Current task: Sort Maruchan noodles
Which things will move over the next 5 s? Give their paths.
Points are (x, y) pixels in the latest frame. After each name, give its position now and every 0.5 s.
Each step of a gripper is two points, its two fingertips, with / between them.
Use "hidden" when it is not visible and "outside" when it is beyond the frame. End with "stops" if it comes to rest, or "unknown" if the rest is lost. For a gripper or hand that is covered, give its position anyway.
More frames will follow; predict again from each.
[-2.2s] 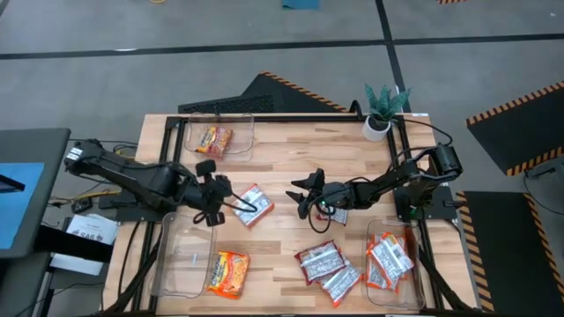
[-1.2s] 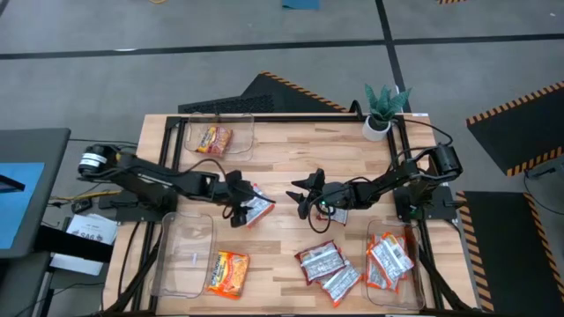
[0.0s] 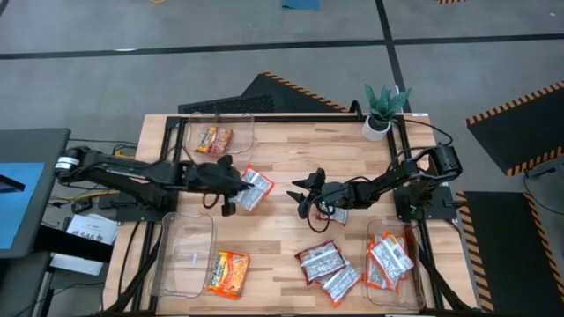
orange noodle packet with silver back: (252, 188) (220, 217) (195, 238) (190, 238) stops
dark red noodle packet with silver back: (333, 206) (333, 206) (333, 206) (333, 206) (333, 206) (333, 206) (333, 206) (333, 206) (332, 203) (304, 189) (258, 168)
robot's left gripper: (249, 187)/(249, 187) (215, 217)/(215, 217) (185, 240)/(185, 240) (188, 241)/(188, 241) (213, 207)/(212, 215) (242, 193)/(240, 204) (241, 191)/(239, 202) (241, 191)/(239, 202) (240, 186)/(239, 197) (217, 177)/(214, 189) (201, 178)/(196, 191)
robot's right gripper: (287, 191)/(292, 182) (287, 191)/(292, 182) (287, 191)/(292, 182) (287, 191)/(292, 182) (287, 187)/(293, 178) (286, 185)/(292, 176) (318, 192)/(329, 186) (330, 195)/(342, 192) (336, 193)/(339, 192) (309, 182)/(309, 182) (251, 143)/(251, 143)

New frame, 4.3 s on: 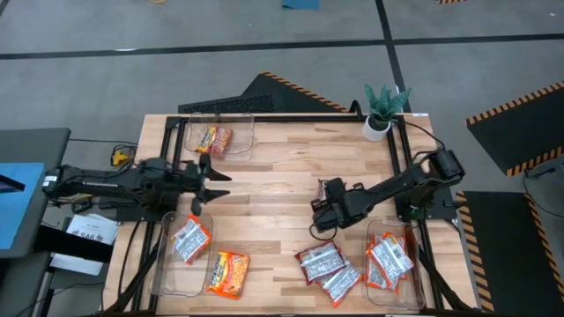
dark red noodle packet with silver back: (331, 199) (263, 174) (251, 158) (239, 142) stops
orange and yellow Maruchan packet: (228, 274) (228, 274) (228, 274) (228, 274) (228, 274) (228, 274) (228, 274) (228, 274) (228, 276) (229, 269) (234, 254)
robot's left gripper: (231, 179)/(229, 191) (201, 178)/(196, 191) (202, 177)/(198, 190) (203, 178)/(199, 190) (205, 177)/(201, 190) (220, 182)/(217, 194) (247, 203)/(242, 214) (241, 240)/(234, 250) (245, 250)/(238, 260) (241, 250)/(236, 259) (248, 230)/(248, 230)
robot's right gripper: (331, 188)/(331, 188) (266, 164)/(267, 164) (235, 121)/(235, 121) (225, 125)/(231, 121) (259, 151)/(267, 139) (310, 183)/(319, 171) (294, 189)/(301, 177) (293, 183)/(299, 171) stops

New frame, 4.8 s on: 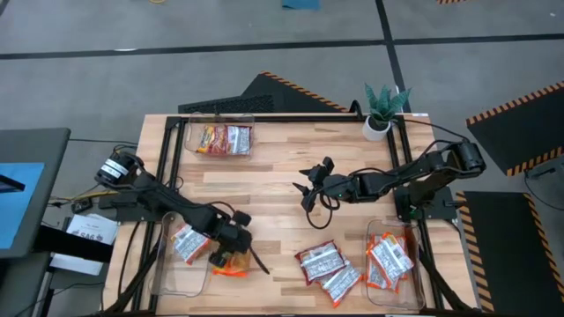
orange and yellow Maruchan packet: (232, 256) (236, 250) (241, 244) (244, 240) (244, 240) (244, 240) (244, 240) (244, 240) (244, 238) (235, 235) (218, 231)
robot's left gripper: (241, 245)/(241, 245) (251, 221)/(251, 221) (252, 216)/(252, 216) (251, 219)/(251, 219) (245, 236)/(244, 237) (248, 234)/(243, 249) (252, 230)/(245, 246) (251, 229)/(243, 244) (253, 230)/(244, 245) (250, 230)/(249, 231) (246, 209)/(246, 209)

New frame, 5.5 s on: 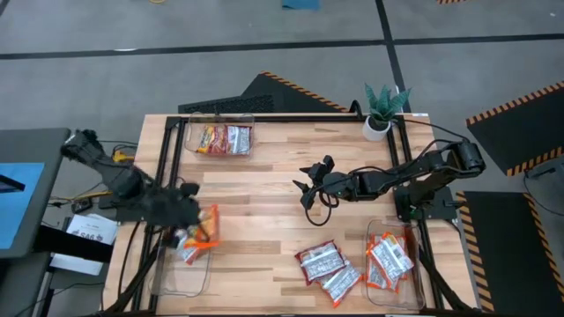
orange and yellow Maruchan packet: (201, 226) (192, 243) (183, 260) stops
dark red noodle packet with silver back: (320, 262) (320, 262) (320, 262) (320, 262) (320, 262) (320, 262) (320, 262) (319, 260) (304, 236) (291, 211) (293, 207)
robot's left gripper: (202, 224)/(202, 224) (186, 250)/(186, 250) (188, 252)/(186, 261) (237, 221)/(233, 233) (251, 208)/(247, 219) (238, 197)/(236, 209) (231, 195)/(228, 207) (227, 191)/(224, 204) (222, 189)/(219, 201) (223, 189)/(220, 201) (239, 195)/(237, 207)
robot's right gripper: (293, 181)/(300, 169) (293, 181)/(300, 169) (292, 181)/(300, 169) (291, 180)/(298, 168) (287, 206)/(291, 192) (317, 258)/(321, 243) (327, 270)/(331, 258) (328, 270)/(329, 270) (298, 246)/(298, 246) (263, 199)/(263, 199) (293, 180)/(293, 180)

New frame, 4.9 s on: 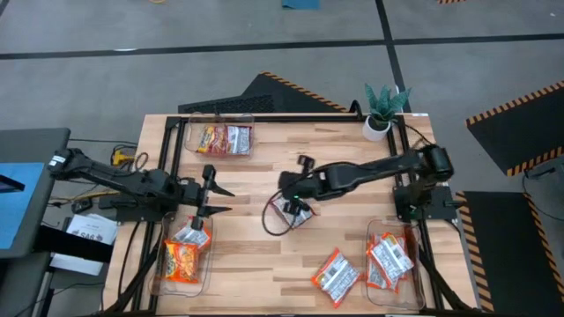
dark red noodle packet with silver back: (293, 207) (293, 207) (293, 207) (293, 207) (293, 207) (293, 208) (292, 189) (236, 131) (209, 127) (210, 137) (210, 137)
robot's left gripper: (234, 195)/(232, 207) (262, 201)/(261, 212) (282, 199)/(281, 209) (280, 195)/(280, 209) (279, 196)/(279, 210) (281, 199)/(281, 213) (281, 189)/(281, 189) (220, 130)/(220, 130) (207, 126)/(208, 127) (209, 121)/(218, 130) (230, 165)/(229, 177)
robot's right gripper: (285, 184)/(285, 183) (316, 181)/(316, 180) (313, 177)/(313, 176) (310, 178)/(310, 177) (309, 178)/(310, 177) (309, 178)/(309, 177) (309, 178)/(309, 177) (309, 177)/(309, 176) (309, 177)/(309, 176) (309, 177)/(309, 176) (300, 195)/(301, 192)

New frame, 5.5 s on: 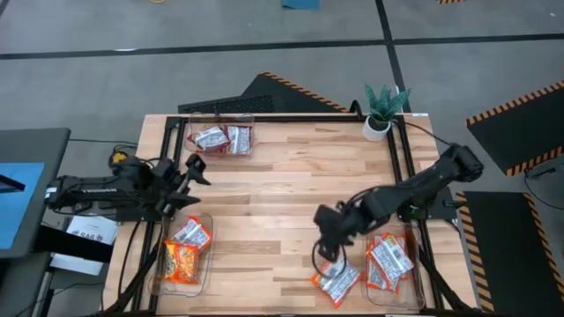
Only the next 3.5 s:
orange noodle packet with silver back: (337, 277) (337, 277) (337, 277) (335, 277) (333, 276) (310, 258) (288, 240) (270, 226)
robot's left gripper: (210, 184)/(200, 199) (215, 176)/(209, 191) (216, 174)/(210, 190) (223, 175)/(219, 190) (224, 177)/(219, 192) (222, 176)/(218, 191) (223, 175)/(219, 190) (237, 177)/(235, 192)
robot's right gripper: (317, 244)/(323, 232) (344, 288)/(346, 281) (346, 282)/(346, 282) (324, 266)/(324, 266) (344, 284)/(344, 284) (342, 275)/(342, 274) (282, 228)/(282, 228) (280, 200)/(280, 200)

